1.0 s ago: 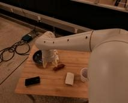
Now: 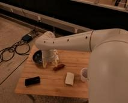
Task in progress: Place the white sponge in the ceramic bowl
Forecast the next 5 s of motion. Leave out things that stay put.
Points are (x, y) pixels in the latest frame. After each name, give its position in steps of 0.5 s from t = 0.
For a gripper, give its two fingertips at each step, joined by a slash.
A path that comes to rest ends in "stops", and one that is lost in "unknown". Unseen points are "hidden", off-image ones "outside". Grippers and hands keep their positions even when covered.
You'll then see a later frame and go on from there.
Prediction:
robot's right gripper: (45, 68)/(57, 66) (45, 68)/(57, 66) (45, 68)/(57, 66) (45, 68)/(57, 66) (46, 68)/(58, 66) (55, 69)/(66, 67) (62, 71)/(73, 70) (64, 75)/(75, 74) (65, 77)/(76, 77) (65, 78)/(76, 78) (65, 78)/(75, 78)

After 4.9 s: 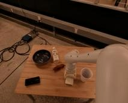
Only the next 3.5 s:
white sponge: (70, 79) (68, 78) (64, 71) (54, 64) (48, 57) (45, 56) (44, 55) (43, 57)
robot's right gripper: (65, 78)/(75, 78) (67, 78)/(70, 78) (64, 71)/(65, 71) (53, 65)/(53, 64) (48, 58)/(48, 58) (44, 57)/(46, 56) (40, 58)/(48, 54) (38, 58)/(48, 53)

